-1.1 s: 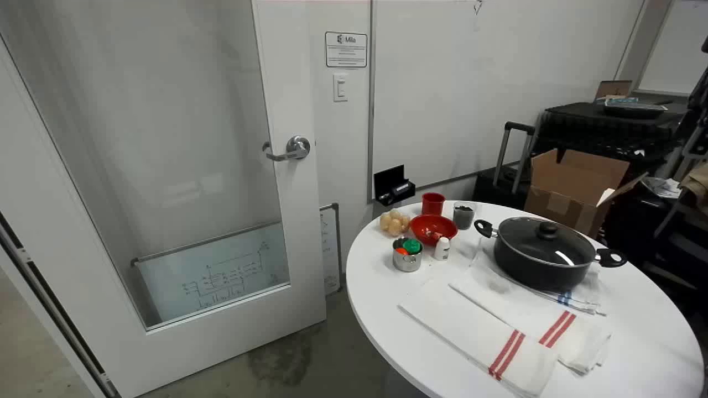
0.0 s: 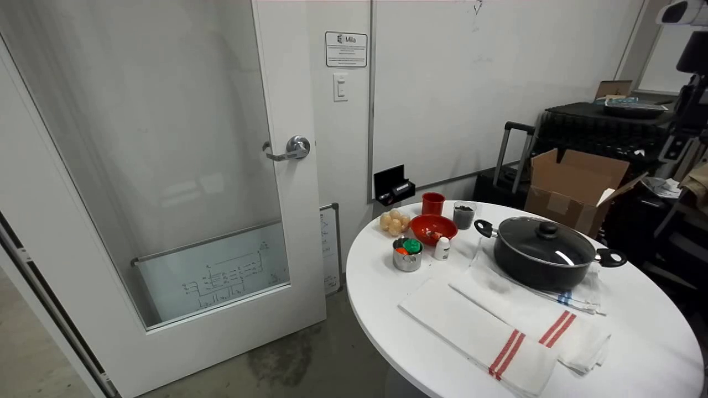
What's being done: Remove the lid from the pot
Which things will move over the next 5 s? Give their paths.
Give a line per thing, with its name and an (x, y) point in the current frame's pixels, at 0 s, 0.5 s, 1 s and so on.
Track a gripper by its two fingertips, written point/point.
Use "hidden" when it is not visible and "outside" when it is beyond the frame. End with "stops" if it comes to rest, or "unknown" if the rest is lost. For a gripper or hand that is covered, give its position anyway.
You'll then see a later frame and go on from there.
glass pot lid with black knob: (545, 241) (545, 241) (545, 241) (545, 241) (545, 241) (545, 241) (545, 241) (545, 238) (545, 223) (532, 239) (517, 260)
gripper: (666, 142)/(665, 159) (629, 163)/(615, 174) (593, 182)/(576, 189) (575, 196)/(556, 202) (563, 213)/(544, 220) (560, 225)/(541, 232) (552, 229)/(541, 233) (552, 228)/(542, 231) (551, 210)/(541, 214) (533, 207)/(524, 214) (513, 235)/(507, 244)

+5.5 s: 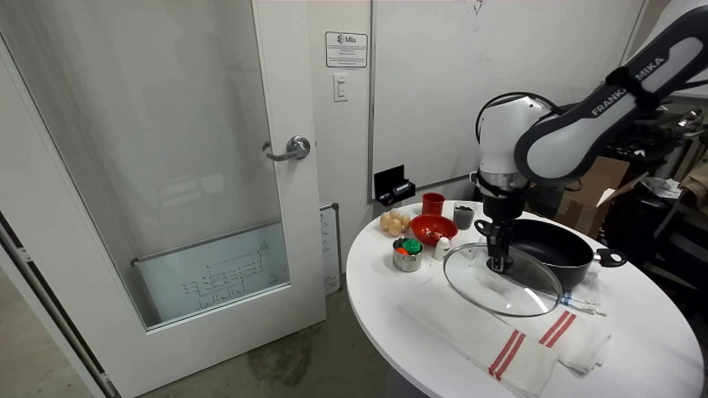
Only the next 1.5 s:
glass pot lid with black knob: (502, 280) (491, 292) (484, 302) (477, 305)
gripper: (502, 258)/(497, 269) (491, 272)/(486, 282) (485, 284)/(480, 295) (479, 285)/(473, 297)

